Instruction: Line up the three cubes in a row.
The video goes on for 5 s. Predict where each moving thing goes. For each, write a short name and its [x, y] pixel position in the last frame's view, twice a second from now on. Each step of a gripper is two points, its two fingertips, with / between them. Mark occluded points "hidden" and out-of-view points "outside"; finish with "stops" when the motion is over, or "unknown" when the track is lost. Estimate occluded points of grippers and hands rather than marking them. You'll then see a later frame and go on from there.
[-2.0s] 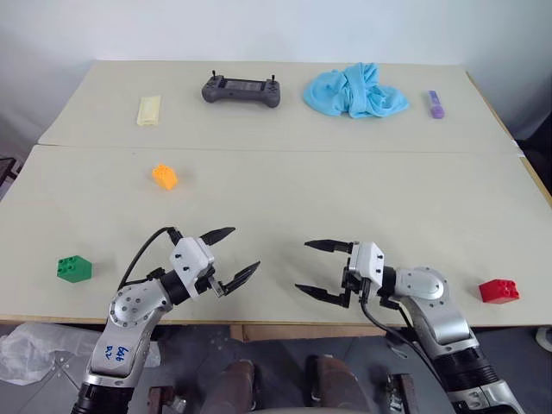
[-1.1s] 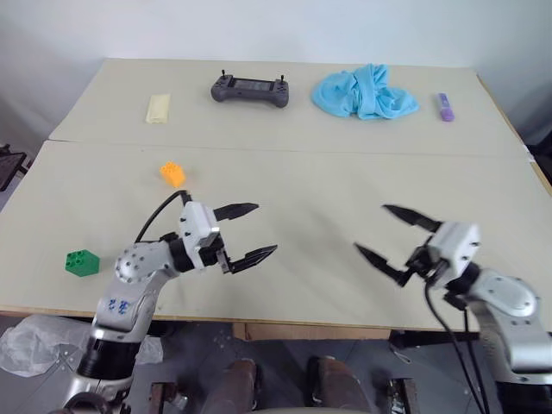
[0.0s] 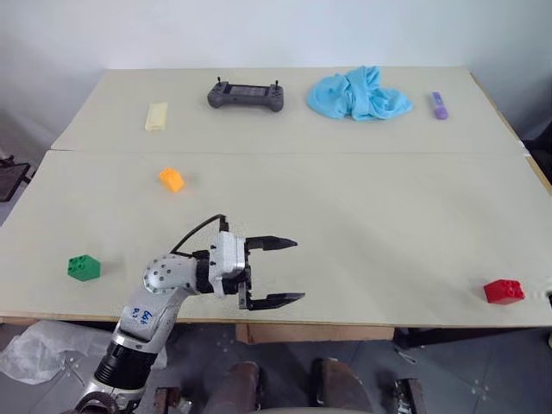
red toy block: [504, 292] [511, 299] [508, 299] [510, 298] [526, 299] [527, 299] [527, 300] [526, 301] [524, 306] [518, 304] [516, 302]
left gripper: [298, 244]/[305, 294] [301, 245]/[309, 295] [290, 238]/[299, 287] [285, 243]/[293, 290] [289, 249]/[298, 296] stops
right gripper: outside [533, 281]/[535, 318] [525, 297]/[491, 305] [526, 294]/[500, 301] [544, 291]/[505, 298] [547, 293]/[515, 298] outside [536, 295]/[514, 299] [501, 297]/[493, 301] outside [530, 277]/[514, 310]

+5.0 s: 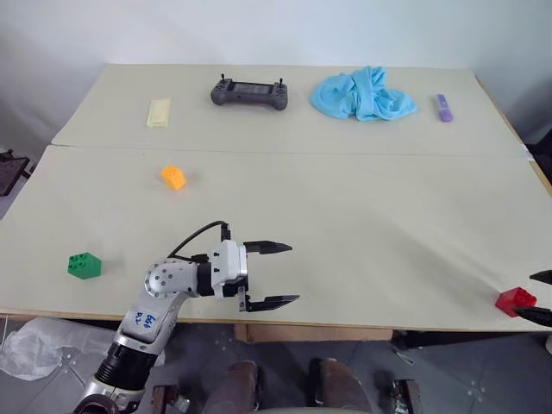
red toy block: [516, 302] [514, 301] [448, 261] [336, 235] [327, 238] stops
green toy block: [85, 266] [83, 267] [80, 268] [82, 266] [76, 270] [75, 270] [75, 270] [80, 265] [78, 267] [105, 253] [209, 209]
left gripper: [292, 248]/[300, 296] [289, 247]/[298, 294] [283, 245]/[292, 292] [264, 241]/[276, 284] [256, 244]/[269, 285] [228, 245]/[248, 281] [112, 258]/[155, 269] [37, 309]/[87, 296] [46, 278]/[90, 268] [94, 248]/[121, 245] [209, 197]/[223, 217]
right gripper: [530, 277]/[514, 310] [517, 285]/[510, 306] [448, 245]/[444, 265] [330, 223]/[335, 241] [319, 226]/[325, 244] [313, 219]/[319, 259] [325, 231]/[322, 278] [319, 252]/[318, 302] [318, 254]/[315, 305] [323, 250]/[316, 298] [352, 238]/[336, 282]

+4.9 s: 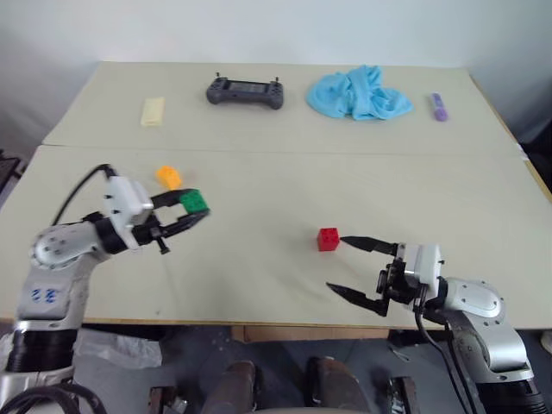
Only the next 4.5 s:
green toy block: [194, 203] [269, 233] [288, 235] [287, 234] [289, 235] stops
orange toy block: [169, 177] [170, 176] [170, 176] [166, 177] [168, 176] [177, 173] [176, 176] [179, 179] [229, 228] [255, 234]
left gripper: [193, 191]/[210, 210] [274, 223]/[278, 243] [297, 223]/[297, 248] [233, 197]/[244, 228] [140, 186]/[171, 205] [122, 182]/[157, 190] [147, 178]/[172, 184] [170, 174]/[187, 179] [228, 216]/[231, 235] [254, 223]/[256, 241]
right gripper: [340, 238]/[326, 283] [401, 240]/[376, 277] [405, 238]/[378, 275] [376, 227]/[353, 266] [344, 216]/[326, 259] [332, 217]/[317, 261] [336, 218]/[317, 261] [341, 218]/[319, 260] [362, 220]/[337, 260] [369, 228]/[345, 268]

